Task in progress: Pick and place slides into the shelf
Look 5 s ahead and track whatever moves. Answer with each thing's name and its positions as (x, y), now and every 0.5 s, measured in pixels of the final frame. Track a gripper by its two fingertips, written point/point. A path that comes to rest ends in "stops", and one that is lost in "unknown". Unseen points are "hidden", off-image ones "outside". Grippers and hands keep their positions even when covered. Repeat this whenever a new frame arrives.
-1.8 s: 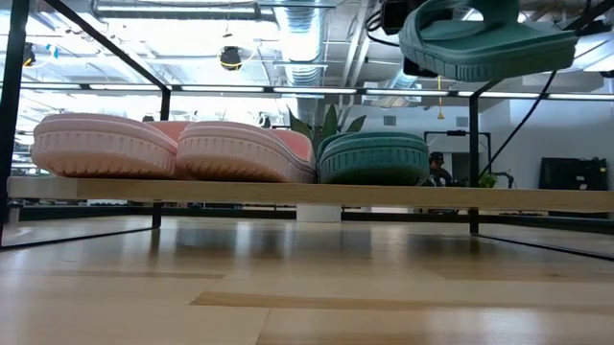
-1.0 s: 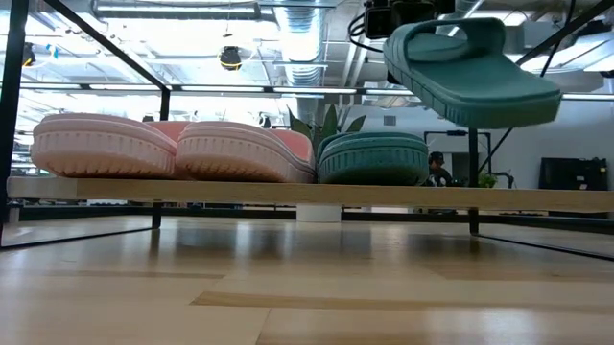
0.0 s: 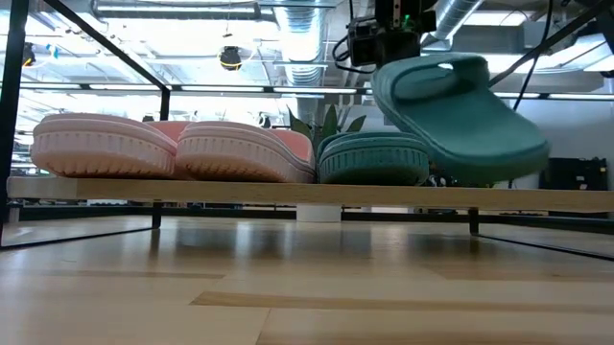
green slide: (459, 120) (465, 125) (472, 130) (477, 131) (479, 130) (484, 131) (487, 132) (488, 132) (492, 130) (490, 133) (489, 134)
robot's right gripper: (386, 75)/(386, 79) (395, 86)/(396, 90) (390, 101)/(391, 105) (391, 104)/(392, 107) (398, 106)/(400, 109) (401, 106)/(402, 109) (399, 104)/(400, 108) (398, 101)/(401, 110) (400, 100)/(403, 109) (399, 112)/(402, 120) (400, 116)/(403, 124)

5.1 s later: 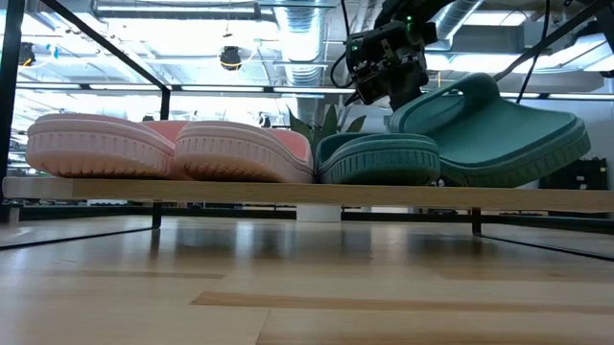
green slide: (489, 134) (497, 144) stops
robot's right gripper: (399, 116)/(402, 123) (404, 127)/(409, 136) (404, 135)/(413, 154) (403, 136)/(415, 158) (390, 134)/(402, 153) (387, 78)/(393, 100) outside outside outside outside outside

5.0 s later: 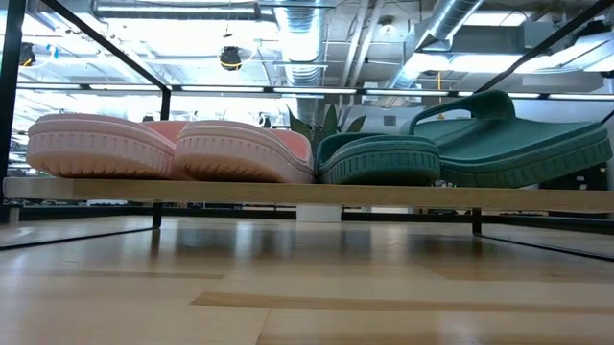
robot's right gripper: outside (518, 36)/(519, 37) (543, 95)/(549, 99) (542, 116)/(542, 116) (559, 92)/(559, 92) (527, 76)/(527, 76) outside outside (445, 18)/(445, 18) (440, 34)/(440, 34) (463, 76)/(463, 76)

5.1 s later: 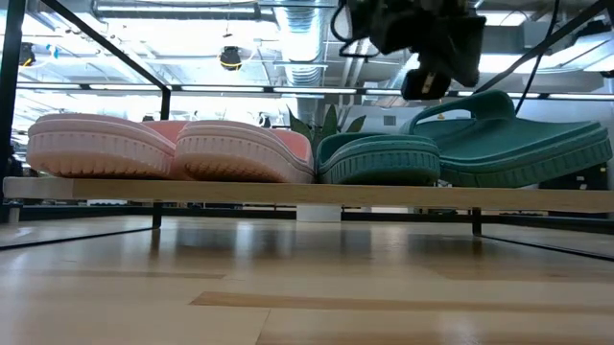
green slide: (502, 145) (502, 156) (500, 158) (498, 159) (485, 161) (478, 163) (462, 164) stops
green slide: (378, 159) (378, 159) (374, 159) (371, 159) (360, 158) (353, 157) (342, 156) (340, 155) (349, 163) stops
wooden shelf with black frame: (321, 190) (321, 190) (319, 190) (317, 190) (305, 189) (299, 188) (292, 188) (293, 188) (313, 191) stops
robot's right gripper: (471, 82)/(471, 82) (464, 111)/(464, 112) (455, 135)/(455, 135) (451, 161)/(451, 161) (443, 180)/(443, 180) (437, 189)/(437, 189) (421, 195)/(421, 195) (424, 186)/(424, 186) (433, 163)/(433, 163) (423, 133)/(423, 133) (380, 77)/(380, 77)

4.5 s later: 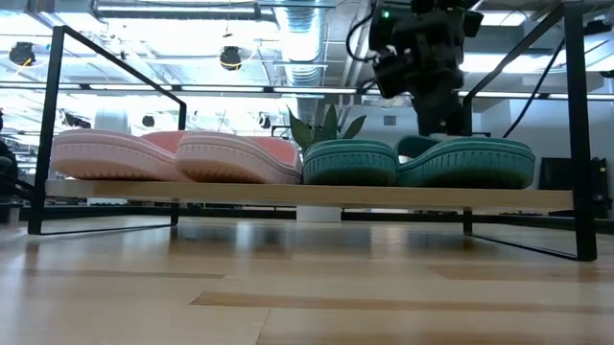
robot's left gripper: outside outside outside outside outside outside (151, 34)/(149, 29) (159, 65)/(157, 60) (160, 69)/(158, 65) (159, 65)/(157, 60) (157, 102)/(158, 100)
robot's right gripper: (423, 133)/(423, 133) (380, 77)/(380, 77) outside outside (460, 5)/(460, 5) (489, 25)/(489, 25) (493, 63)/(493, 63) (493, 73)/(493, 73) (493, 72)/(493, 72) (475, 114)/(475, 114) (473, 149)/(473, 149)

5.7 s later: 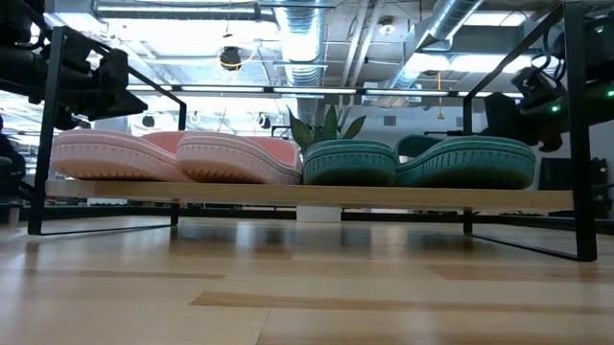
robot's right gripper: (473, 143)/(473, 143) (470, 116)/(470, 116) (473, 122)/(473, 122) stops

